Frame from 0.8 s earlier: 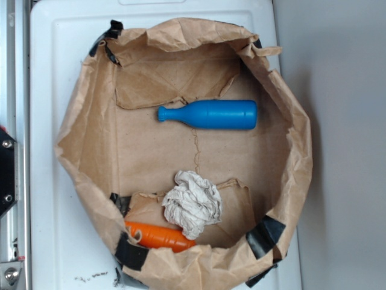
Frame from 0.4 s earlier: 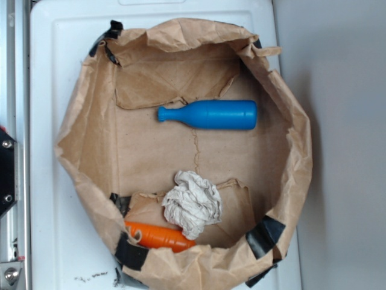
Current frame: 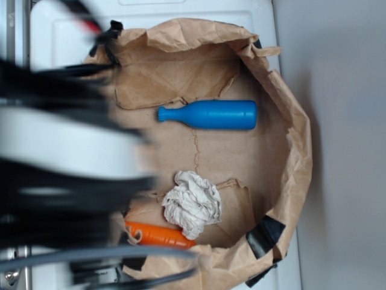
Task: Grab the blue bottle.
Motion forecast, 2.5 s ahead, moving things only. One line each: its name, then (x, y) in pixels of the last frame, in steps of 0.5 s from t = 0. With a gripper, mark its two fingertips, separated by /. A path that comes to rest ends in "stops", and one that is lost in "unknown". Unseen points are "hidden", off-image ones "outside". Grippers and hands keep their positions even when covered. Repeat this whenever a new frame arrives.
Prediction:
blue plastic bottle: (210, 115) (210, 115) (210, 115) (210, 115) (210, 115) (212, 128)
black robot gripper: (90, 245)/(90, 178) (168, 217)/(163, 148) (204, 194)/(196, 127) (224, 169)/(216, 106) (220, 150)/(220, 95) (216, 169)/(217, 116)

